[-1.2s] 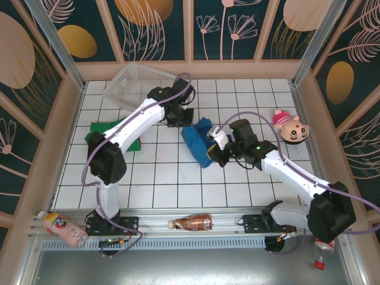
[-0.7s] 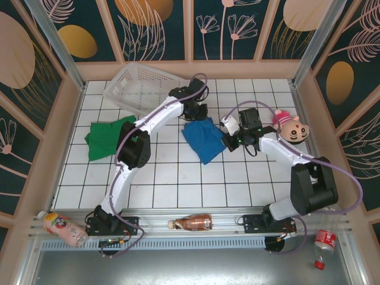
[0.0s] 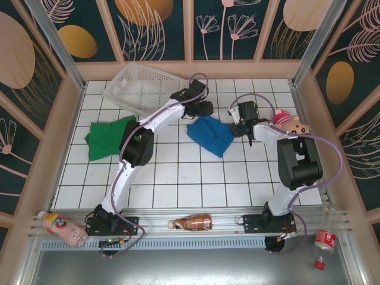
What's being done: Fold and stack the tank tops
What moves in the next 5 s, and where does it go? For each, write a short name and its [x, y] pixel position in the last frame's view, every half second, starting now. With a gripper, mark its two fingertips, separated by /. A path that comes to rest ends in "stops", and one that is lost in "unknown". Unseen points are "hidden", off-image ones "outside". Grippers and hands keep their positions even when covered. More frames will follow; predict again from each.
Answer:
blue tank top: [211, 135] [211, 135] [212, 137] [214, 139] [200, 144] [162, 139] [134, 126] [128, 130] [118, 137] [110, 140] [113, 130]
green tank top: [112, 138] [112, 138] [112, 138] [112, 138] [112, 138] [112, 138] [112, 138] [112, 138] [109, 138] [105, 137] [103, 136]
robot's left gripper: [198, 111]/[209, 110] [190, 120]/[201, 121] [192, 122]/[203, 123] [200, 125]/[202, 125] [191, 132]/[192, 132] [141, 132]/[142, 132] [126, 112]/[127, 112] [111, 113]/[112, 113] [95, 133]/[95, 133] [88, 135]/[89, 135] [94, 119]/[95, 118]
robot's right gripper: [234, 128]/[241, 125] [223, 131]/[230, 130] [223, 148]/[229, 149] [224, 147]/[231, 148] [226, 129]/[235, 131] [221, 121]/[229, 121] [217, 121]/[225, 121] [214, 120]/[221, 121] [211, 122]/[218, 122] stops

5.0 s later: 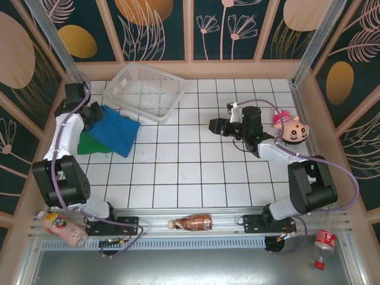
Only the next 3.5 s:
blue tank top: [113, 130] [112, 130] [110, 131] [107, 135] [106, 136] [106, 136] [107, 135] [108, 133]
robot's left gripper: [95, 116]/[96, 116] [97, 107]/[98, 107] [89, 119]/[90, 119] [85, 131]/[85, 130] [70, 131]/[81, 125] [103, 123]/[112, 118] [124, 129]/[130, 126] [110, 118]/[126, 113]
robot's right gripper: [208, 123]/[216, 123] [210, 121]/[218, 121] [210, 121]/[217, 121] [210, 123]/[217, 123] [213, 123]/[220, 123] [222, 116]/[230, 116] [224, 120]/[232, 120] [232, 118]/[241, 118]

